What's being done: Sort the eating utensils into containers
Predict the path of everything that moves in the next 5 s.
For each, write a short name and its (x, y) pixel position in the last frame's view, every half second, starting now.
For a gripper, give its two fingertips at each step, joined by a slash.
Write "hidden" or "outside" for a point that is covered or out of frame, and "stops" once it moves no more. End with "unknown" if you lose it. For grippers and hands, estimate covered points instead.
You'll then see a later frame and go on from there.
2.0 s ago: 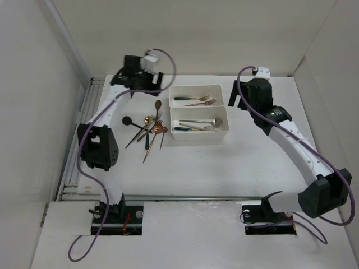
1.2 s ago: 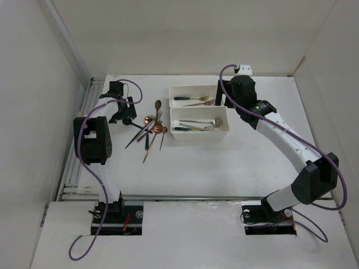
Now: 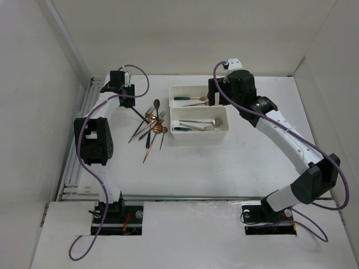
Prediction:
black spoon: (137, 113) (154, 95) (163, 85) (173, 82) (184, 97) (194, 122) (199, 125) stops
dark metal fork: (141, 124) (149, 124) (149, 124) (149, 124) (149, 124) (149, 124) (149, 124) (149, 124) (149, 123) (146, 119) (141, 100)
brown wooden spoon: (158, 112) (160, 111) (160, 111) (160, 111) (160, 111) (160, 111) (160, 111) (160, 111) (160, 111) (155, 112) (150, 112)
robot's left gripper: (124, 104)/(133, 104) (145, 74)/(152, 80) (160, 66)/(168, 70) (165, 71)/(172, 74) (146, 83)/(163, 90) (121, 72)/(142, 79) (107, 58)/(131, 64) (139, 103)/(148, 112) (142, 118)/(147, 126) (141, 124)/(142, 125) (137, 103)/(137, 104)
robot's right gripper: (209, 95)/(228, 91) (190, 98)/(206, 90) (175, 94)/(186, 86) (174, 95)/(174, 95) (198, 105)/(199, 104) (201, 121)/(203, 115) (197, 108)/(210, 92) (211, 75)/(229, 66) (212, 81)/(229, 72) (215, 78)/(233, 70) (215, 78)/(233, 71)

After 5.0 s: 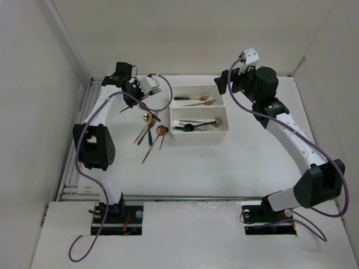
dark metal fork: (141, 100) (180, 84) (195, 97) (195, 99) (195, 99) (195, 99) (195, 99) (195, 99) hidden hidden (195, 99)
brown wooden spoon: (150, 112) (150, 112) (150, 112) (150, 112) (150, 112) (145, 112) (155, 103) (179, 93) (198, 114) (202, 125) (202, 125)
silver fork: (146, 126) (146, 126) hidden (146, 126) (146, 126) (145, 127) hidden hidden (135, 129) stops
brown wooden fork: (147, 132) (147, 132) (147, 132) (147, 132) (147, 132) (147, 132) (140, 132) (139, 131) hidden hidden (139, 132)
gold spoon with green handle: (149, 129) (149, 129) (149, 129) (149, 129) (149, 129) (148, 129) (141, 131) stops
robot's left gripper: (137, 103)/(137, 104) (174, 88)/(174, 89) (192, 87)/(196, 95) (165, 84)/(179, 88) (140, 103)/(153, 101) (140, 111)/(145, 110) (136, 103)/(137, 102) (174, 82)/(175, 83) (197, 114)/(198, 115) (185, 97)/(192, 104) (126, 124)/(137, 127)
robot's right gripper: (215, 78)/(233, 71) (224, 75)/(243, 69) (235, 75)/(255, 70) (233, 77)/(252, 72) (231, 80)/(249, 75) (232, 81)/(251, 76) (231, 74)/(250, 70) (229, 75)/(249, 71) (235, 79)/(255, 74) (233, 84)/(253, 79) (232, 86)/(251, 81)

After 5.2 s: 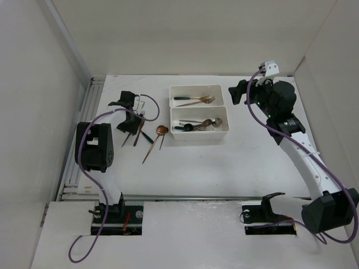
silver fork: (133, 128) hidden hidden hidden (197, 92) (196, 100) stops
brown wooden fork: (139, 132) (140, 131) (139, 130) hidden hidden hidden (138, 130) (138, 129) (139, 101) (176, 101) (189, 102)
robot's left gripper: (126, 132)/(133, 134) (128, 131)/(130, 131) (144, 88)/(145, 89) (188, 93)/(188, 94) (191, 92)/(191, 93) (179, 76)/(193, 90) (129, 120)/(138, 121) (136, 133)/(138, 133) (140, 98)/(142, 99) (188, 92)/(189, 93) (181, 79)/(194, 93)
robot's right gripper: (229, 88)/(248, 82) (228, 88)/(247, 82) (225, 84)/(244, 80) (242, 96)/(259, 101) (243, 99)/(260, 104) (242, 99)/(259, 104) (240, 99)/(256, 105) (242, 96)/(259, 102) (242, 97)/(259, 103) (242, 97)/(259, 102) (244, 96)/(262, 100)

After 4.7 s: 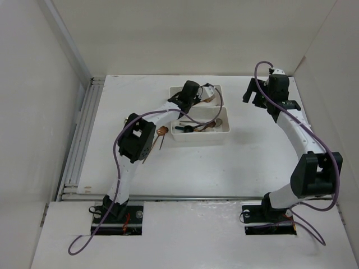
gold spoon with green handle: (139, 128) (139, 128) (139, 128) (134, 122) (129, 115) (167, 106) (187, 120) (193, 126) stops
large copper spoon: (154, 143) (154, 143) (154, 143) (154, 143) (154, 143) (154, 143) (154, 143) (154, 143) (154, 143) (154, 143) (145, 137)
robot's left gripper: (188, 97)/(188, 98) (166, 74)/(185, 82) (122, 120)/(139, 114) (133, 133)/(149, 128) (135, 127)/(137, 126) (167, 88)/(169, 89) (187, 110)/(190, 120) (189, 84)/(201, 98) (159, 102)/(171, 109) (146, 143)/(156, 148) (150, 140)/(151, 140)
robot's right gripper: (244, 96)/(262, 101) (243, 96)/(260, 101) (237, 97)/(254, 102) (240, 97)/(258, 101) (241, 99)/(260, 103) (234, 98)/(252, 101) (234, 98)/(253, 100) (234, 96)/(252, 98) (234, 96)/(252, 98) (230, 97)/(248, 99) (233, 96)/(252, 98)

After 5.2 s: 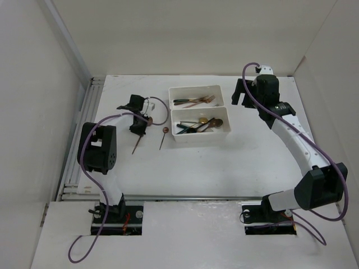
large copper spoon: (142, 134) (172, 94) (200, 124) stops
small copper spoon: (163, 137) (163, 137) (163, 137) (163, 137) (163, 137) (163, 137) (157, 134) hidden hidden (201, 126) (201, 126)
robot's left gripper: (142, 135)/(143, 135) (172, 88)/(173, 89) (195, 119)/(196, 121) (189, 105)/(197, 116) (140, 120)/(150, 121) (155, 138)/(164, 140) (157, 134)/(158, 134) (147, 115)/(149, 116) (199, 115)/(200, 118) (174, 64)/(192, 77) (76, 86)/(97, 81)
robot's right gripper: (233, 96)/(252, 98) (233, 95)/(252, 98) (269, 98)/(287, 107) (276, 109)/(292, 120) (277, 108)/(293, 120) (278, 107)/(294, 119) (279, 107)/(296, 119) (279, 107)/(295, 119) (278, 107)/(295, 119) (277, 105)/(293, 116) (279, 101)/(296, 112)

